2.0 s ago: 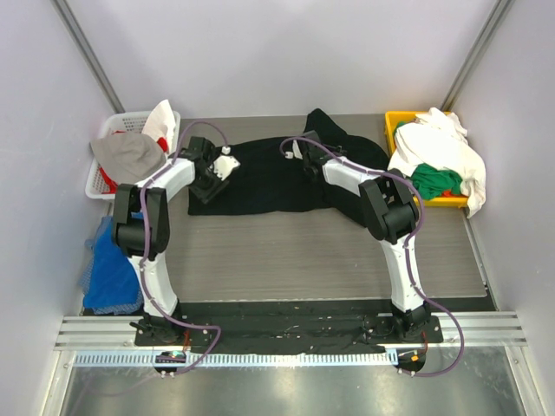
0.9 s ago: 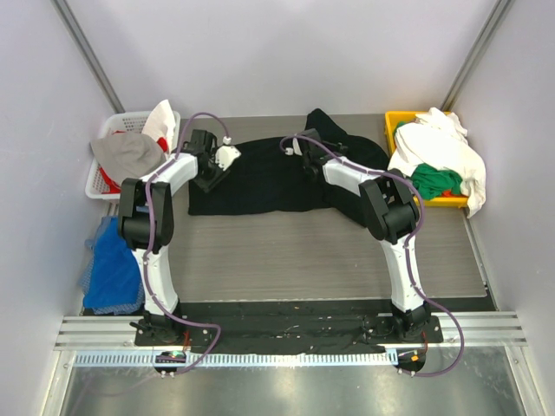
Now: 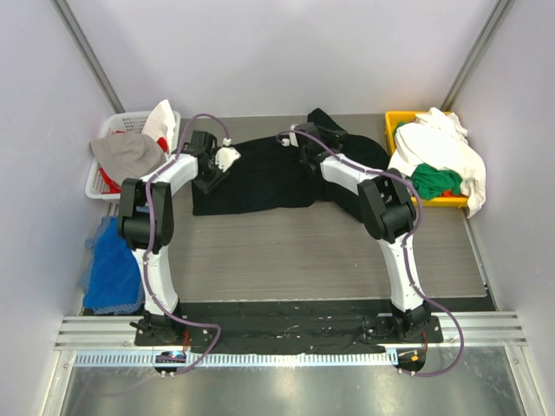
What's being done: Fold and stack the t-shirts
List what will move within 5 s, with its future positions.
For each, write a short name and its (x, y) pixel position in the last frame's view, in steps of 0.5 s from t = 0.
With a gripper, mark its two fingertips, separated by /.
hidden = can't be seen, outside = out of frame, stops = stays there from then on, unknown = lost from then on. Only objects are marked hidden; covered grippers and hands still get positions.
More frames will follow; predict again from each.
black t-shirt: (296, 170) (296, 170) (296, 170) (296, 170) (296, 170) (294, 171) (292, 179) (289, 187) stops
robot's left gripper: (204, 184)/(210, 191) (201, 177)/(208, 183) (200, 180)/(207, 186) (201, 183)/(208, 189) (205, 188)/(212, 194) (200, 187)/(206, 194) (193, 194)/(199, 201) (188, 205)/(194, 212) (190, 192)/(196, 199) (191, 194)/(197, 201) (192, 197)/(199, 203)
robot's right gripper: (340, 144)/(343, 132) (344, 161)/(355, 141) (352, 187)/(367, 167) (354, 194)/(368, 175) (362, 202)/(375, 185) (372, 205)/(385, 188) (377, 225)/(389, 207) (377, 232)/(389, 213) (364, 203)/(382, 186) (354, 215)/(369, 199) (353, 219)/(367, 203)

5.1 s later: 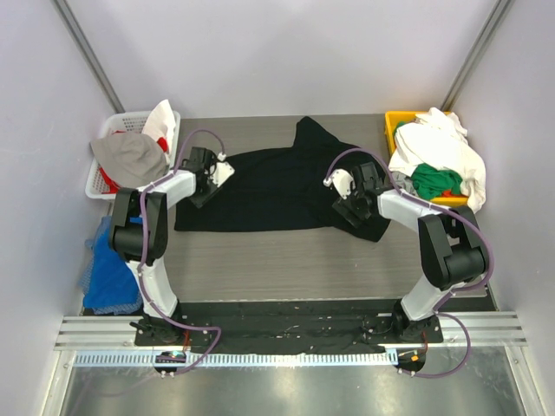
black t-shirt: (289, 187) (289, 195) (289, 203) (289, 204) (289, 204) (290, 207) (291, 215) (293, 223) (295, 231) stops
robot's left gripper: (192, 197)/(199, 203) (192, 201)/(198, 208) (192, 211)/(198, 218) (191, 212)/(198, 220) (191, 212)/(197, 219) (191, 212)/(197, 220) (192, 215)/(198, 223) (191, 226)/(198, 233) (190, 234)/(197, 242) (191, 234)/(201, 244) (204, 195)/(214, 204)
robot's right gripper: (353, 220)/(366, 204) (358, 236)/(368, 218) (365, 251)/(374, 233) (366, 257)/(376, 238) (362, 225)/(374, 206) (357, 229)/(369, 210) (360, 240)/(369, 220) (365, 255)/(373, 235) (368, 264)/(377, 244) (367, 238)/(379, 216) (350, 172)/(368, 157)

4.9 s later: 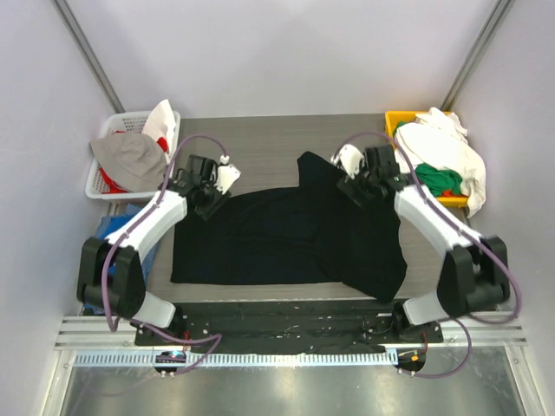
robot's left gripper: (200, 202)/(210, 211) (207, 184)/(220, 194) (206, 184)/(221, 195) (206, 189)/(220, 200) (201, 191)/(216, 201) (194, 190)/(209, 200) (192, 190)/(206, 200) (191, 189)/(205, 199) (187, 187)/(199, 196) (189, 200)/(200, 209) (193, 200)/(200, 205)
robot's right gripper: (357, 195)/(374, 176) (344, 146)/(364, 139) (338, 161)/(355, 158) (333, 163)/(347, 162) (331, 162)/(342, 162) (331, 168)/(339, 167) (328, 171)/(337, 170) (333, 176)/(333, 176) (333, 177)/(333, 177) (338, 174)/(338, 174) (342, 166)/(342, 166)

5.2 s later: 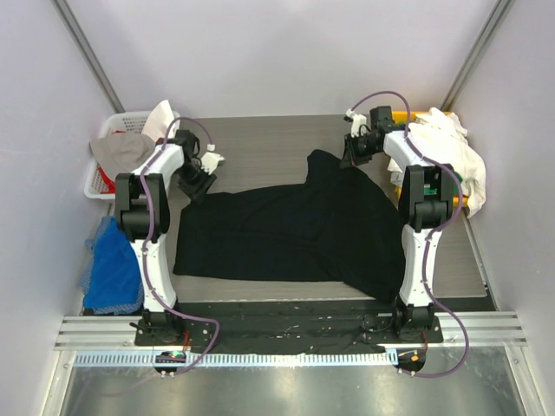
black t-shirt: (299, 231) (299, 231) (299, 230) (298, 227) (299, 231) (299, 239) (299, 242) stops
robot's left gripper: (195, 199)/(201, 204) (200, 196)/(202, 197) (198, 183)/(200, 185) (193, 175)/(196, 177) (191, 188)/(194, 190) (193, 214)/(196, 216) (185, 209)/(188, 212) (180, 221)/(184, 224) (188, 212)/(192, 216) (203, 212)/(207, 215) (201, 225)/(204, 228)
robot's right gripper: (341, 167)/(341, 167) (339, 173)/(339, 173) (339, 177)/(339, 177) (342, 168)/(342, 168) (343, 167)/(343, 167) (349, 196)/(349, 195) (354, 211)/(354, 211) (355, 221)/(355, 221) (354, 226)/(354, 225) stops

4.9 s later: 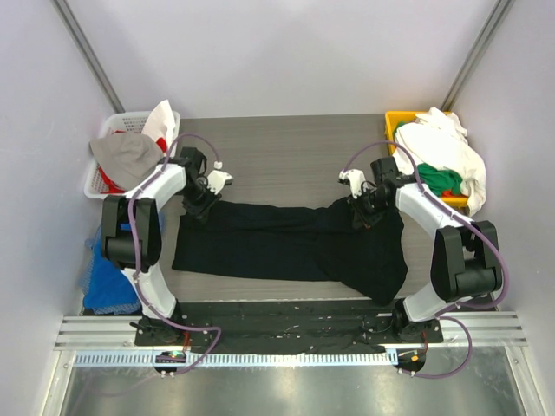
robot's left gripper: (202, 220)/(206, 223) (200, 243)/(203, 246) (201, 231)/(205, 234) (204, 220)/(208, 222) (198, 236)/(202, 238) stops
robot's right gripper: (354, 227)/(354, 227) (356, 229)/(356, 229) (359, 232)/(359, 232) (359, 233)/(359, 233) (360, 234)/(360, 234) (364, 233)/(365, 233) (366, 244)/(373, 239) (364, 224)/(374, 216) (357, 213)/(366, 205) stops

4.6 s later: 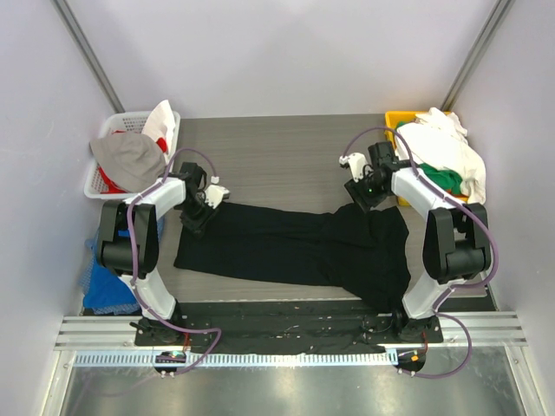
robot's right gripper: (358, 210)/(367, 204) (356, 215)/(364, 209) (358, 216)/(362, 213) (360, 215)/(360, 215) (369, 214)/(369, 214) (371, 238)/(371, 238) (368, 262)/(368, 262) (362, 278)/(363, 275) (363, 270)/(365, 266) (358, 260)/(362, 251) (354, 268)/(358, 257)

